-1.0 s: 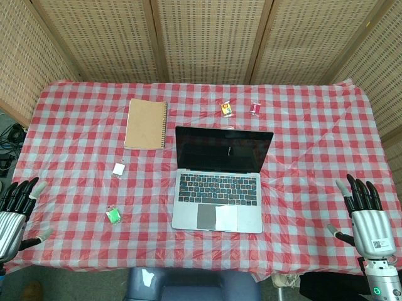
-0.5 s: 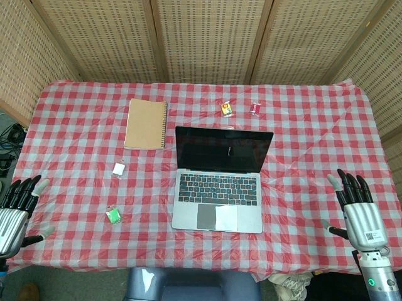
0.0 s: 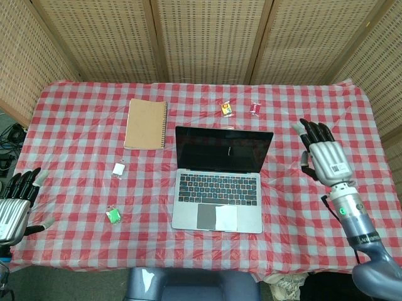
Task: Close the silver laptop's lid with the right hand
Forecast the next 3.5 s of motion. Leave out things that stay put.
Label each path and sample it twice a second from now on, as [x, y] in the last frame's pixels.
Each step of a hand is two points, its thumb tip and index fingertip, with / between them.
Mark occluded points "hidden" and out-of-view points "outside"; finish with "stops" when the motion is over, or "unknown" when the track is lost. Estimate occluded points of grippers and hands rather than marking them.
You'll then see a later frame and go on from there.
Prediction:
silver laptop: [219, 179] [219, 179] [219, 180] [218, 187] [216, 197] [215, 203] stops
right robot hand: [305, 152]/[293, 125] [268, 146]/[257, 124] [250, 146]/[241, 129] [247, 158]/[237, 142] [245, 179]/[233, 169] [242, 205]/[230, 203] [244, 213]/[234, 210] [247, 216]/[237, 214]

